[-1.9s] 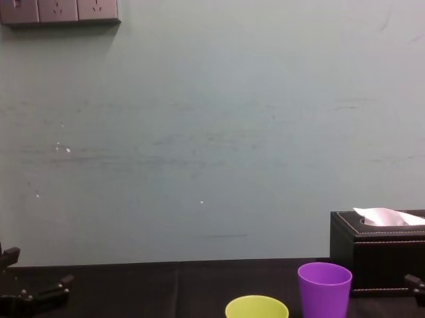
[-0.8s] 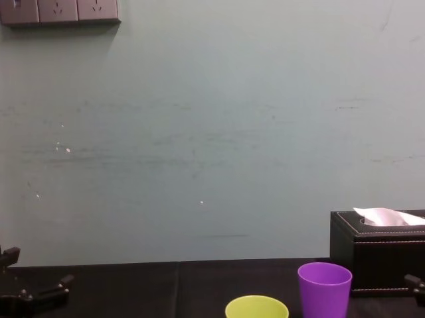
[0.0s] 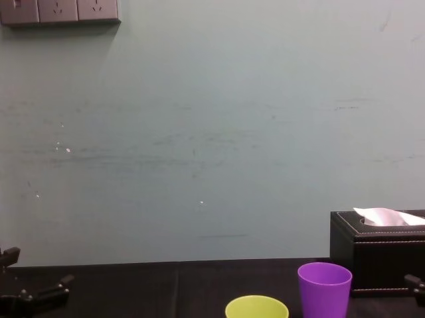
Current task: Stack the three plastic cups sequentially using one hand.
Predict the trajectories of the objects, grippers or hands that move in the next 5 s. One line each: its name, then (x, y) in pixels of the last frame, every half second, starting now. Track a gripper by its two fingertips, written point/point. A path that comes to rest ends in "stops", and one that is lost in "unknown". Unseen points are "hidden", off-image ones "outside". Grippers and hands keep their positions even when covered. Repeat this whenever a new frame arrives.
right gripper: (407, 280)/(424, 254) (420, 273)/(424, 248) outside outside outside outside outside outside outside outside outside

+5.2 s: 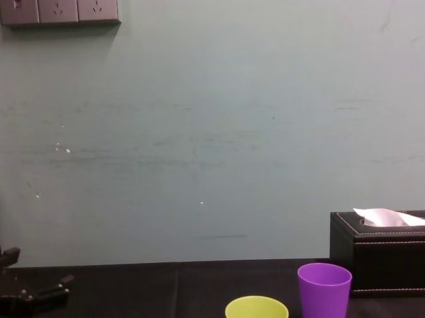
blue plastic cup: hidden hidden hidden hidden hidden hidden hidden (370, 302) (355, 249) (345, 229) (338, 230)
right gripper: outside outside outside outside outside outside outside (345, 302)/(387, 269) (329, 243)/(369, 218) (320, 222)/(357, 202) (314, 224)/(348, 204)

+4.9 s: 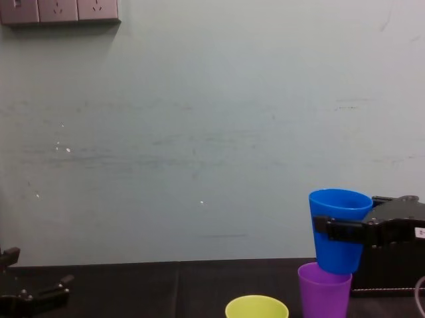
blue plastic cup: (340, 230) (332, 231) (329, 239) (328, 249) (325, 266) (322, 286) (322, 291) stops
right gripper: (315, 223)/(350, 204) (308, 225)/(341, 205) (305, 233)/(339, 213) (304, 242)/(337, 222) (303, 248)/(338, 227) (301, 253)/(340, 230) (300, 254)/(340, 231) (316, 254)/(355, 231) (326, 297)/(362, 266) (312, 317)/(352, 306) (290, 317)/(332, 317)

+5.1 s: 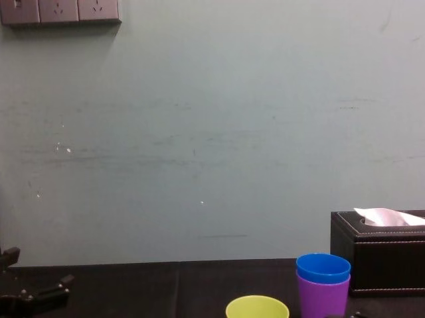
yellow-green plastic cup: (258, 317) (258, 317) (258, 317) (258, 317) (258, 317) (262, 317) (264, 317) (274, 300) (296, 255) (319, 211) (339, 211)
right gripper: (286, 317)/(328, 317) (268, 317)/(311, 317) (250, 317)/(293, 316) (238, 317)/(279, 314) (235, 317)/(272, 314) (239, 317)/(272, 315) (241, 317)/(274, 311) (251, 301)/(285, 288) (273, 259)/(308, 237) (296, 213)/(331, 193) (318, 212)/(349, 195)

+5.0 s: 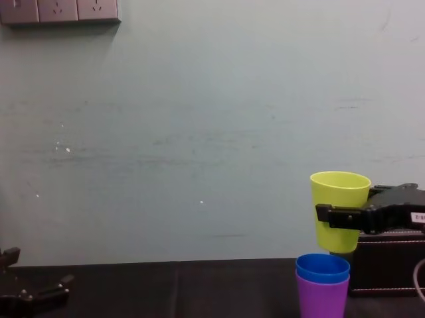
yellow-green plastic cup: (339, 211) (334, 222) (328, 229) (324, 235) (322, 246) (322, 270) (323, 283) stops
right gripper: (318, 212)/(349, 195) (313, 223)/(343, 205) (308, 230)/(338, 211) (303, 237)/(333, 217) (300, 241)/(332, 219) (299, 242)/(335, 218) (297, 242)/(337, 219) (323, 245)/(365, 221) (368, 255)/(407, 230) (406, 284)/(424, 258) (411, 294)/(424, 267)

